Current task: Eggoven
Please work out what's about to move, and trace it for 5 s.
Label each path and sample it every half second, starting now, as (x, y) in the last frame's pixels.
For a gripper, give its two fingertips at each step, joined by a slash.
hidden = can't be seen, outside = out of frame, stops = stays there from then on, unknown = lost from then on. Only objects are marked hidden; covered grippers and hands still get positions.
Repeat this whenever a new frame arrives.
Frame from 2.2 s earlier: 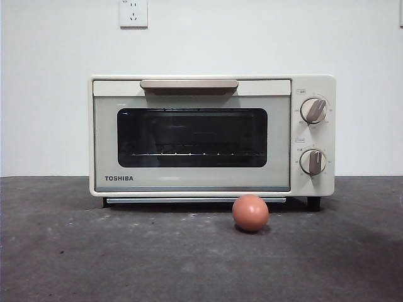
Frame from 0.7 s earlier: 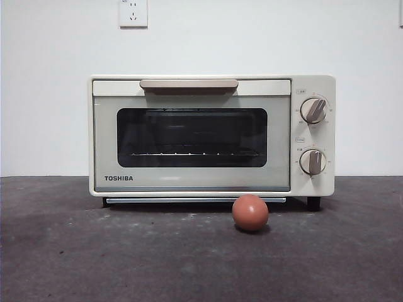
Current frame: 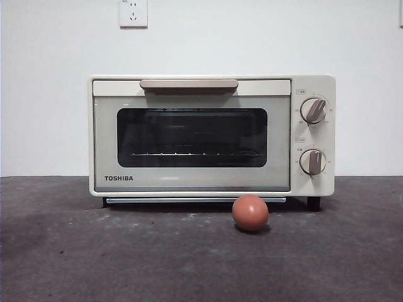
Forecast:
brown egg: (251, 213) (251, 213) (251, 213) (251, 213) (252, 213) (263, 166) (309, 49) hidden hidden hidden hidden
left gripper: outside outside outside outside outside outside (82, 43)/(87, 37) (145, 61)/(148, 56) (165, 76)/(168, 72) (176, 82)/(179, 78) (201, 98)/(205, 93)
right gripper: outside (276, 87)/(320, 114) (227, 176)/(273, 183) (222, 210)/(267, 212) (227, 225)/(269, 224) (238, 178)/(277, 179) (276, 57)/(315, 70) (319, 3)/(353, 11) (330, 0)/(362, 1) stops

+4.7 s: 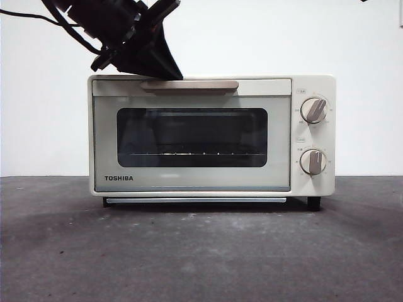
brown egg: hidden hidden hidden (290, 46) (235, 119) (238, 140) (240, 146) (245, 148) (250, 146) (261, 147) (263, 148)
oven door with glass window: (192, 135) (189, 141) (187, 183) (186, 209) stops
left gripper: (179, 82)/(183, 78) (210, 104)/(214, 98) (188, 76)/(193, 70) (175, 59)/(181, 53) outside outside outside outside outside outside (43, 55)/(48, 49)
right gripper: (330, 0)/(363, 1) (329, 0)/(362, 1) (305, 7)/(340, 20) (259, 52)/(295, 66) (213, 125)/(248, 131) (217, 146)/(250, 151) (219, 154)/(253, 158) (218, 153)/(259, 156) (226, 154)/(264, 157) (237, 105)/(273, 113) (280, 14)/(321, 31)

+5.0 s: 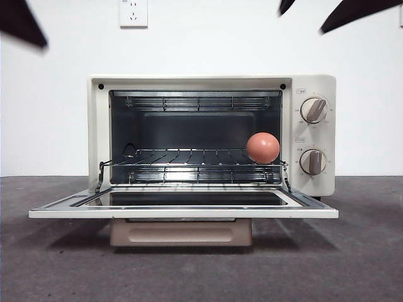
brown egg: (263, 148) (263, 148) (264, 147) (256, 134) (253, 142) stops
oven door with glass window: (186, 209) (186, 209) (186, 208) (191, 136) stops
left gripper: (43, 49)/(48, 43) (59, 186)/(63, 180) (74, 227)/(78, 220) (98, 151)/(100, 145) (103, 101)/(105, 96) (71, 80)/(74, 74) (26, 42)/(30, 36) (17, 27)/(22, 19) (12, 24)/(17, 16) (9, 22)/(14, 15) outside
right gripper: (280, 14)/(321, 31) outside outside outside outside outside outside (324, 0)/(365, 3) outside outside outside

